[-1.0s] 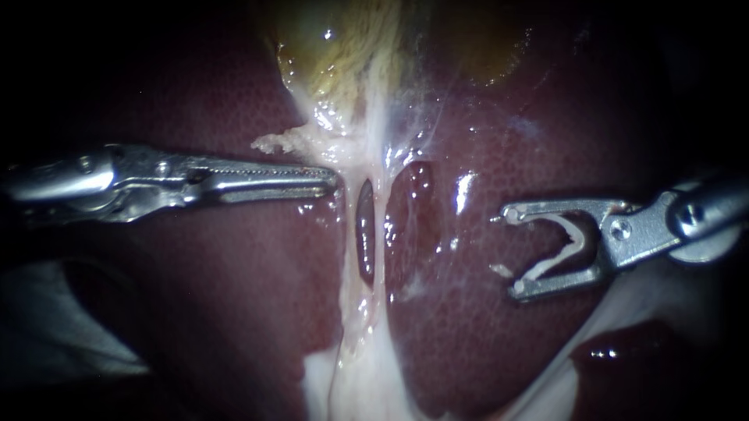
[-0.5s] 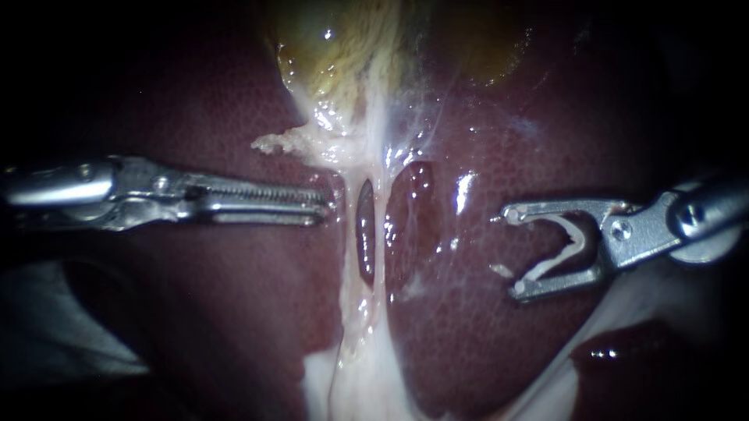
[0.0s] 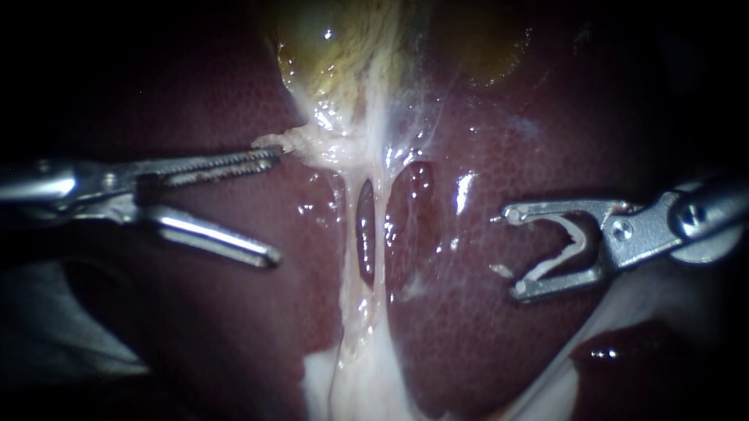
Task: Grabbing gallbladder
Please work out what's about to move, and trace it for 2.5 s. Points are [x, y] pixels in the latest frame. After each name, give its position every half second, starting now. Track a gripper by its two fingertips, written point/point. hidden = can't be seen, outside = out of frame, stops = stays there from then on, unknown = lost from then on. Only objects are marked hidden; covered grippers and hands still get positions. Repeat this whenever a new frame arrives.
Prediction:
left gripper: [284, 153]/[279, 260] [288, 121]/[287, 213] [300, 121]/[300, 185] [319, 142]/[317, 170] [303, 126]/[300, 141] [272, 94]/[268, 111]

